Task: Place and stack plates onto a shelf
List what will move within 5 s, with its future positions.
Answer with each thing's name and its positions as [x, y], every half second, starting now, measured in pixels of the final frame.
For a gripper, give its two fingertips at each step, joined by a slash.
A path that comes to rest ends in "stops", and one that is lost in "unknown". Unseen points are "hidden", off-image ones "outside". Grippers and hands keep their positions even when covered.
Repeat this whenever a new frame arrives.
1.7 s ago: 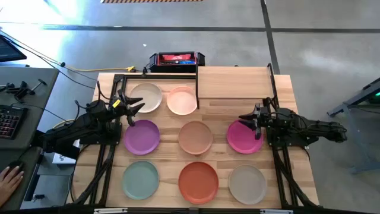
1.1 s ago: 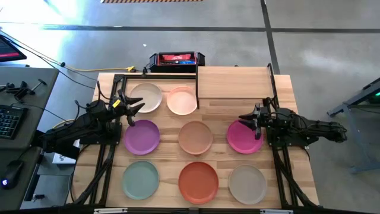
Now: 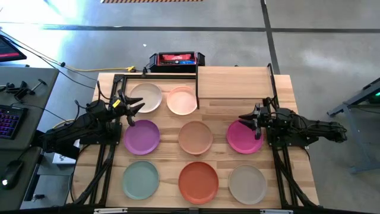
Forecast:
robot's left gripper: [143, 99]/[145, 103] [143, 99]/[145, 103] [143, 99]/[145, 103] [143, 99]/[145, 103] [142, 97]/[143, 100] [136, 89]/[137, 91] [131, 86]/[132, 88] [126, 80]/[126, 83] [136, 78]/[136, 80] [144, 86]/[145, 89] [146, 90]/[147, 93]
robot's right gripper: [239, 121]/[239, 117] [239, 121]/[239, 117] [239, 121]/[239, 117] [239, 121]/[239, 117] [239, 121]/[239, 117] [240, 116]/[240, 113] [247, 110]/[246, 107] [258, 103]/[257, 100] [253, 104]/[252, 101] [241, 117]/[242, 116] [233, 134]/[234, 133]

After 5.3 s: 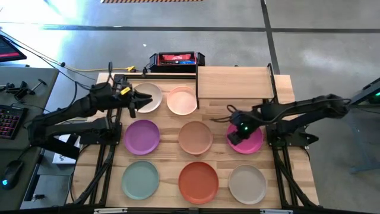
magenta plate: [245, 136] [245, 136] [245, 136] [245, 136] [245, 136] [242, 123] [238, 106] [235, 90] [249, 85] [255, 82] [253, 81]
robot's right gripper: [231, 143]/[233, 142] [230, 149]/[234, 146] [231, 149]/[234, 146] [231, 150]/[234, 147] [233, 148]/[233, 148] [228, 145]/[228, 145] [232, 131]/[232, 131] [230, 106]/[230, 106] [243, 97]/[243, 97] [248, 95]/[248, 95] [246, 95]/[246, 95]

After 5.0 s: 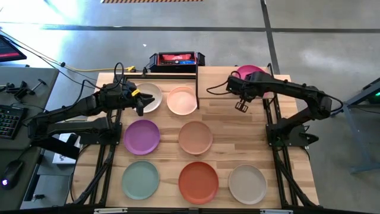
robot's left gripper: [153, 96]/[155, 99] [153, 96]/[155, 99] [153, 96]/[155, 99] [154, 98]/[155, 100] [164, 103]/[164, 105] [172, 111]/[171, 113] [176, 142]/[175, 145] [178, 158]/[179, 161] [182, 159]/[183, 162] [183, 164]/[185, 167] [182, 167]/[184, 170]
robot's right gripper: [246, 95]/[246, 95] [246, 96]/[246, 96] [245, 95]/[246, 93] [243, 94]/[245, 91] [236, 108]/[237, 106] [232, 121]/[234, 118] [224, 134]/[226, 132] [225, 140]/[227, 138] stops

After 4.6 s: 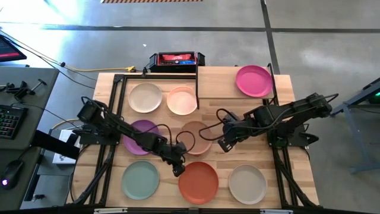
terracotta red plate: [198, 182] [198, 182] [198, 182] [198, 182] [197, 183] [194, 185] [190, 185] [182, 177] [176, 164] [176, 162] [179, 161]
robot's left gripper: [183, 165]/[184, 169] [182, 167]/[184, 171] [183, 169]/[185, 172] [183, 169]/[185, 172] [183, 168]/[184, 171] [184, 169]/[184, 169] [183, 169]/[183, 169] [173, 159]/[173, 159] [167, 146]/[167, 146] [168, 144]/[168, 144] [169, 143]/[169, 143]
robot's right gripper: [225, 140]/[227, 138] [225, 140]/[227, 138] [225, 140]/[228, 138] [225, 140]/[228, 138] [225, 140]/[228, 138] [225, 140]/[228, 138] [225, 141]/[228, 139] [221, 147]/[224, 145] [209, 154]/[212, 153] [200, 158]/[203, 156] [198, 154]/[201, 153]

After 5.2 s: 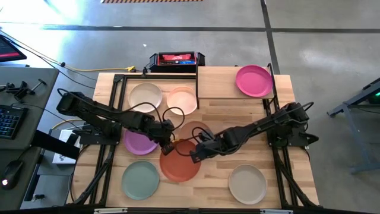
terracotta red plate: [180, 160] [182, 161] [184, 162] [190, 164] [205, 151] [223, 115] [239, 92] [251, 77] [248, 78] [257, 76] [255, 78]
robot's left gripper: [171, 143]/[171, 143] [173, 143]/[173, 143] [173, 143]/[173, 144] [172, 144]/[174, 147] [171, 134]/[173, 137] [171, 114]/[173, 117] [173, 96]/[175, 98] [176, 82]/[178, 84] [175, 81]/[177, 84] [175, 82]/[177, 85] [173, 84]/[175, 88]
robot's right gripper: [198, 153]/[201, 152] [200, 153]/[200, 153] [200, 153]/[200, 153] [205, 154]/[205, 154] [221, 143]/[221, 143] [240, 106]/[240, 106] [263, 80]/[263, 80] [272, 73]/[272, 73] [265, 82]/[265, 82] [272, 85]/[272, 85] [269, 87]/[269, 87]

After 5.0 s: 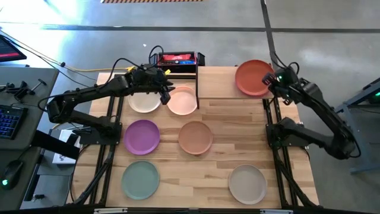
magenta plate: [254, 81] [251, 81] [250, 81] [249, 81] [248, 81] stops
terracotta red plate: [255, 78] [253, 78] [251, 78] [250, 79] [249, 80] [249, 80] [249, 80] stops
robot's right gripper: [269, 87]/[269, 87] [267, 86]/[267, 86] [265, 87]/[265, 87] [265, 87]/[265, 87] [265, 87]/[265, 87] [265, 87]/[265, 87] [265, 87]/[265, 87] [265, 87]/[265, 87] [264, 85]/[265, 87] [264, 89]/[265, 90] [243, 87]/[244, 87]

